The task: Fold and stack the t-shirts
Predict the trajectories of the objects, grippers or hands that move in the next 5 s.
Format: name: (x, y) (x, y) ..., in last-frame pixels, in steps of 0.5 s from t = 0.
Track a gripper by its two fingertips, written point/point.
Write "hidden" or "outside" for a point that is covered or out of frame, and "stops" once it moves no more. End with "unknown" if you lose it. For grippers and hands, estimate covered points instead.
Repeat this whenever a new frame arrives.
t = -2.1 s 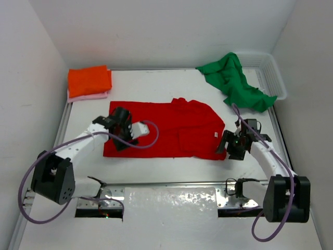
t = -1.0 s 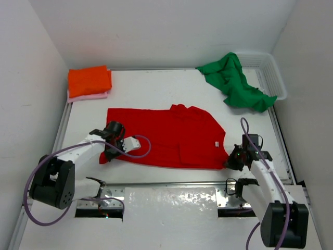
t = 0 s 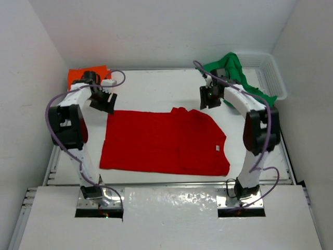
robot's left gripper: (103, 110)/(112, 114) (106, 112)/(116, 113) (111, 110)/(117, 111) (117, 114)/(117, 114) (115, 117)/(115, 117) (115, 119)/(115, 119) (115, 119)/(115, 119) (115, 119)/(115, 119) (115, 119)/(115, 119) (114, 119)/(114, 119) (116, 113)/(116, 113)
robot's right gripper: (201, 107)/(207, 107) (194, 111)/(200, 110) (192, 109)/(198, 107) (193, 110)/(193, 110) (210, 113)/(210, 113) (205, 105)/(208, 106) (192, 105)/(194, 105) (193, 107)/(196, 106) (194, 107)/(194, 107) (208, 92)/(208, 92) (204, 88)/(204, 88)

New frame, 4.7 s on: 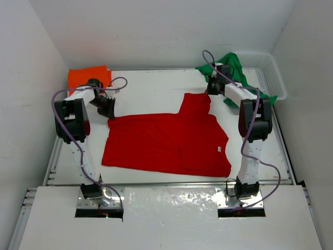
red t-shirt: (170, 140) (168, 141) (168, 148) (168, 146) (168, 145) (168, 147) stops
robot's left gripper: (114, 119)/(114, 119) (115, 113)/(115, 113) (114, 136)/(114, 136) (117, 100)/(117, 100) (117, 126)/(117, 126) (114, 130)/(114, 130) (112, 125)/(112, 125) (109, 131)/(111, 138) (116, 126)/(118, 129) (194, 120)/(195, 127) (205, 135)/(207, 142)
robot's right gripper: (206, 91)/(206, 91) (210, 102)/(210, 102) (219, 132)/(219, 132) (219, 103)/(219, 103) (221, 131)/(221, 131) (220, 145)/(220, 145) (225, 139)/(225, 139) (222, 153)/(222, 153) (221, 152)/(221, 152) (217, 158)/(217, 158) (216, 158)/(216, 158)

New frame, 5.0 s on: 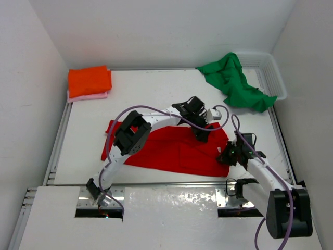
robot's left gripper: (205, 134)/(207, 141) (209, 135)/(211, 140) (214, 130)/(216, 135) (212, 138)/(212, 139) (208, 136)/(210, 140) (208, 131)/(210, 135) (207, 137)/(208, 138) (209, 133)/(210, 134) (207, 133)/(209, 137) (208, 135)/(209, 137) (208, 138)/(208, 138)

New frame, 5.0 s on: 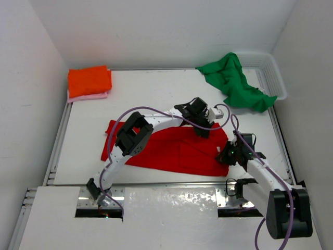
robot's left gripper: (208, 137)/(208, 137) (206, 138)/(206, 138) (204, 128)/(204, 128) (189, 147)/(189, 147) (188, 149)/(188, 149) (186, 132)/(186, 132) (185, 132)/(185, 132) (183, 130)/(184, 131) (175, 121)/(180, 126) (180, 133)/(184, 139) (181, 143)/(182, 145)
robot's right gripper: (215, 158)/(215, 158) (218, 150)/(218, 150) (219, 144)/(219, 144) (210, 156)/(210, 156) (208, 165)/(208, 165) (214, 143)/(214, 143) (215, 134)/(215, 134) (214, 132)/(215, 133) (215, 129)/(219, 131) (209, 145)/(213, 147) (210, 148)/(211, 148)

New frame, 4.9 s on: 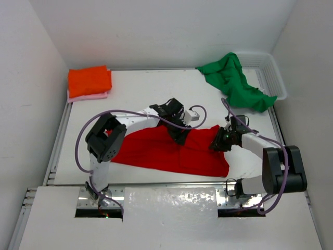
red t-shirt: (167, 148) (167, 148) (167, 148) (167, 148) (167, 148) (167, 148) (167, 148) (167, 148) (167, 148) (166, 142) (163, 125)
robot's left gripper: (181, 140)/(183, 144) (180, 145)/(180, 145) (178, 144)/(179, 146) (172, 124)/(177, 136) (103, 113)/(116, 116) (112, 120)/(115, 121) (112, 122)/(112, 122) (112, 123)/(112, 123) (112, 124)/(112, 124) (107, 128)/(107, 128) (106, 138)/(106, 138)
robot's right gripper: (209, 147)/(211, 148) (212, 148)/(212, 148) (211, 151)/(212, 151) (218, 129)/(220, 129) (214, 130)/(218, 131) (216, 130)/(216, 130) (220, 133)/(220, 133) (218, 127)/(222, 129) (217, 128)/(223, 130) (211, 118)/(211, 118) (189, 79)/(197, 82)

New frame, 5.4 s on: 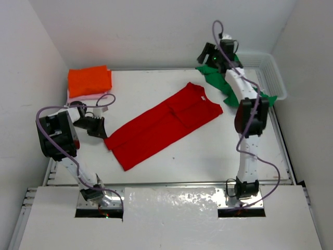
red t-shirt: (163, 125) (162, 126) (160, 127) (159, 122) (161, 116) (161, 116) (161, 116) (161, 116) (163, 117) (168, 122) (175, 130)
robot's left gripper: (107, 138)/(107, 138) (104, 141)/(105, 141) (97, 130)/(102, 131) (105, 137)/(109, 139) (112, 139)/(115, 142) (105, 131)/(110, 133) (93, 129)/(100, 131) (99, 127)/(105, 129) (100, 126)/(105, 128) (130, 129)/(132, 133) (153, 158)/(149, 164)
robot's right gripper: (200, 57)/(210, 61) (220, 106)/(222, 107) (212, 110)/(215, 111) (199, 85)/(202, 87) (191, 68)/(202, 75) (205, 64)/(218, 70) (177, 153)/(184, 156) (161, 159)/(167, 163) (161, 159)/(161, 159) (180, 165)/(180, 165) (193, 175)/(195, 176)

